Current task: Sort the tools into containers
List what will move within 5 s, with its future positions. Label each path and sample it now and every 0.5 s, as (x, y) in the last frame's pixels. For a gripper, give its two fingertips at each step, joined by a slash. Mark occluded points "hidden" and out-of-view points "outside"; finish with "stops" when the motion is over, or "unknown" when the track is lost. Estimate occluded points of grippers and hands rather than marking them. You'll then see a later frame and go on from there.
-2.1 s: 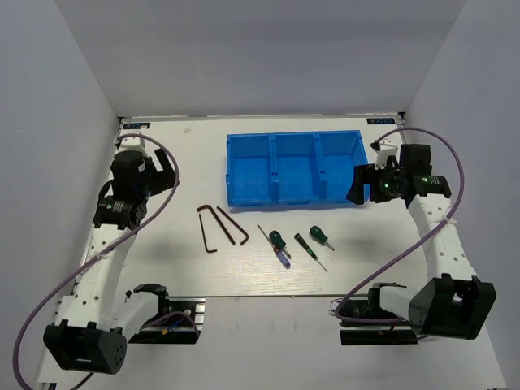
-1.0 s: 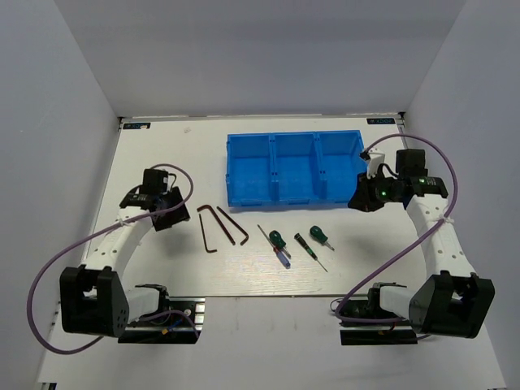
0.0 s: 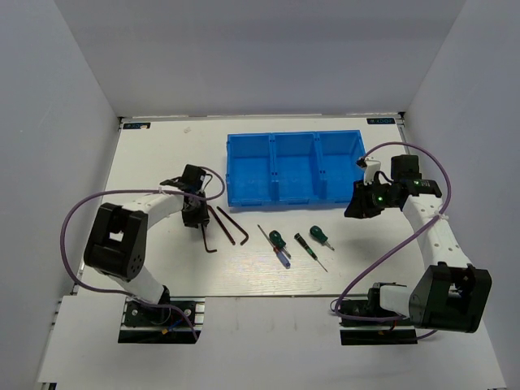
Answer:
thin hex key: (205, 235) (205, 238) (225, 209) (249, 175) (248, 180) stops
large hex key: (217, 223) (217, 223) (217, 223) (217, 223) (217, 223) (217, 223) (216, 223) (223, 206) (247, 156) (252, 168) (255, 175)
robot's left gripper: (199, 226)/(205, 225) (204, 227)/(204, 227) (222, 171)/(222, 171) (252, 158)/(253, 158) (231, 161)/(231, 161) (203, 233)/(215, 228) (216, 227)/(224, 224) (214, 219)/(214, 219) (253, 164)/(255, 164) (249, 168)/(249, 168) (219, 226)/(234, 223)
robot's right gripper: (345, 214)/(348, 213) (345, 213)/(349, 212) (342, 214)/(347, 212) (335, 210)/(338, 208) (334, 215)/(335, 214) (336, 221)/(337, 220) (337, 225)/(338, 225) (335, 226)/(338, 224) (331, 230)/(334, 228) (330, 230)/(334, 227) (315, 223)/(319, 218)

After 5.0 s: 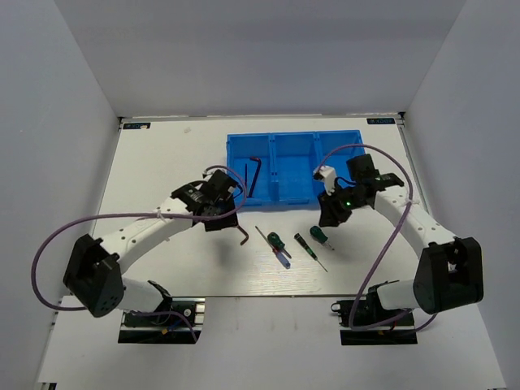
medium hex key: (234, 225) (234, 225) (234, 225) (237, 228) (238, 214) (256, 176) (253, 172) stops
stubby green screwdriver: (278, 244) (278, 244) (278, 244) (278, 244) (278, 244) (278, 244) (278, 244) (278, 244) (279, 243) (282, 240) (293, 195)
robot's left gripper: (220, 227)/(234, 224) (187, 212)/(208, 206) (179, 227)/(200, 221) (180, 229)/(201, 223) (188, 224)/(206, 219) (217, 230)/(220, 229) (245, 239)/(248, 238) (238, 239)/(256, 233) (224, 248)/(242, 241) (225, 250)/(239, 244) (252, 244)/(268, 242)
robot's right gripper: (319, 224)/(323, 220) (246, 217)/(252, 207) (230, 222)/(237, 213) (236, 223)/(236, 223) (234, 223)/(234, 223) (250, 162)/(250, 162) (264, 160)/(264, 160) (283, 238)/(291, 228) (272, 242)/(280, 231) (275, 239)/(280, 231) (286, 186)/(293, 178)

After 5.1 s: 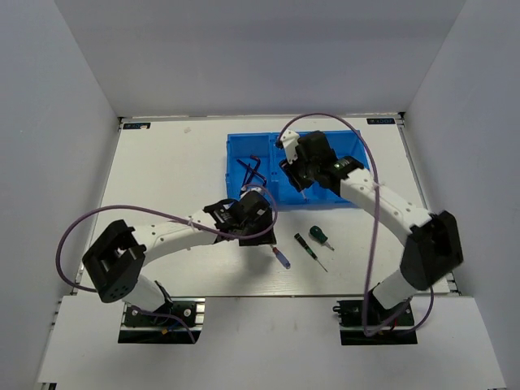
stubby green screwdriver: (296, 183) hidden (297, 168) (297, 168) (297, 168) hidden hidden (284, 162) stops
stubby green screwdriver: (321, 237) (321, 237) (321, 237) (321, 236) (315, 217) (302, 173) (300, 167) stops
slim black-green screwdriver: (310, 251) (310, 251) (310, 251) (310, 251) (310, 251) (310, 251) (310, 251) (313, 250) (330, 226) (350, 175) (339, 175)
robot's left gripper: (259, 243)/(275, 242) (313, 223)/(327, 223) (312, 239)/(327, 235) (316, 238)/(324, 236) (316, 222)/(323, 221) (292, 163)/(302, 161) (281, 170)/(296, 169) (234, 211)/(250, 210) (252, 241)/(269, 238) (271, 242)/(288, 238) (274, 258)/(285, 257)
robot's right gripper: (291, 182)/(299, 175) (318, 155)/(322, 153) (360, 163)/(365, 163) (359, 178)/(366, 178) (355, 187)/(355, 187) (335, 224)/(345, 217) (314, 255)/(321, 244) (303, 238)/(307, 233) (313, 214)/(315, 212) (339, 167)/(353, 162) (338, 166)/(355, 163)

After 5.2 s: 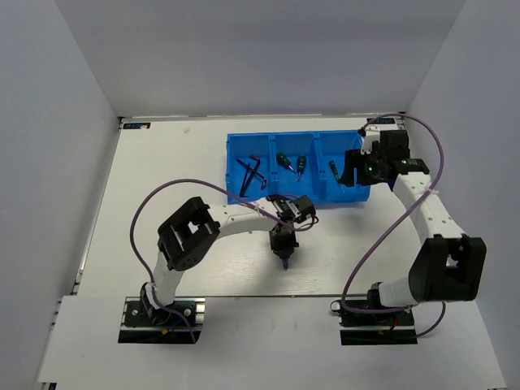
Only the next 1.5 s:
blue-handled screwdriver: (284, 245) (328, 208) hidden hidden
robot's left gripper: (285, 256)/(285, 256) (342, 222)/(344, 223) (344, 174)/(346, 174) (328, 165)/(352, 170)
robot's right gripper: (341, 180)/(359, 178) (382, 193)/(382, 193) (385, 215)/(385, 215) (355, 224)/(378, 225)

